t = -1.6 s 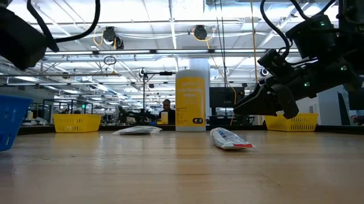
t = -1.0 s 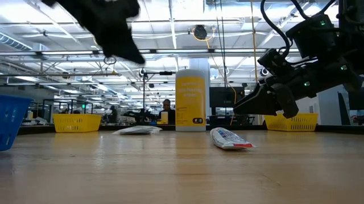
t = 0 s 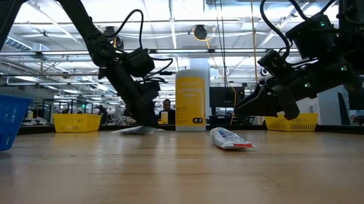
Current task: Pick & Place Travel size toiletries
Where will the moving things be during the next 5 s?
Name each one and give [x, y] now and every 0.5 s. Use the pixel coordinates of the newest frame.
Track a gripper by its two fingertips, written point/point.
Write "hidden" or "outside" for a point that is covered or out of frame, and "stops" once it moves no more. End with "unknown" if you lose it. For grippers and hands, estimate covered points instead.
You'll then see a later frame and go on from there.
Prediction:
dark item in clear plastic bag: [138, 130] [137, 131] [136, 131] [134, 130] [129, 123] [126, 115] [129, 108] [119, 133] [120, 133] [128, 131] [124, 113]
robot's left gripper: [155, 129]/[159, 128] [157, 130]/[157, 130] [146, 117]/[147, 117] [153, 128]/[153, 136] [146, 138]/[146, 138] [153, 90]/[153, 90] [129, 78]/[129, 78] [119, 108]/[121, 110] [98, 130]/[109, 126] [109, 131]/[113, 129] [138, 100]/[138, 100]

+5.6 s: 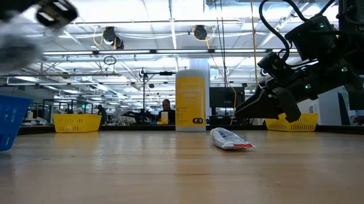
blue plastic basket: [9, 122] [9, 122] [9, 122] [9, 122] [9, 122] [8, 121] [4, 118] [1, 114] stops
robot's left gripper: [13, 19]/[13, 19] outside outside outside [23, 95]/outside outside outside outside outside [5, 102]/outside [165, 56]/[164, 56]

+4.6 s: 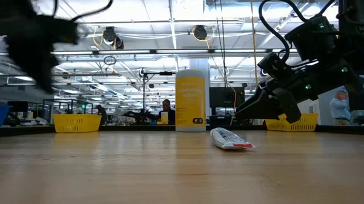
small white toothpaste tube: [229, 139] [229, 139] [230, 139] [236, 138] [250, 138] [185, 117] hidden [81, 113] hidden hidden hidden
robot's left gripper: [44, 98]/[41, 97] [182, 62]/[182, 62] [229, 111]/[219, 109] [217, 148]/[202, 149] [215, 146]/[211, 147] [179, 134]/[178, 137] [87, 88]/[90, 90] [71, 102]/[75, 104] [70, 110]/[74, 111] [71, 110]/[80, 113] [109, 100]/[114, 100]

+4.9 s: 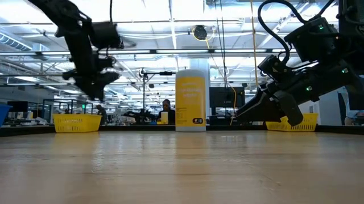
robot's left gripper: [94, 102]/[100, 104] [141, 88]/[144, 86] [146, 87]/[149, 85] [146, 87]/[149, 86] [146, 88]/[148, 86] [135, 74]/[136, 72] [99, 62]/[95, 58] [82, 55]/[75, 51] [84, 55]/[78, 50] [80, 46]/[73, 40] [79, 44]/[71, 40]
robot's right gripper: [239, 118]/[239, 113] [250, 89]/[243, 91] [282, 52]/[273, 59] [299, 42]/[289, 51] [292, 56]/[287, 60] [289, 56]/[289, 56] stops

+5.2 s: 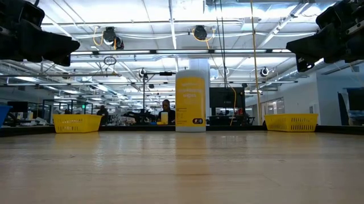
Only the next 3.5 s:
robot's left gripper: [79, 44]/[71, 40] [79, 40]/[72, 36] [79, 39]/[72, 36] [79, 39]/[72, 35] [87, 50]/[83, 46] [83, 54]/[82, 54] [80, 41]/[79, 40] [80, 42]/[80, 41]

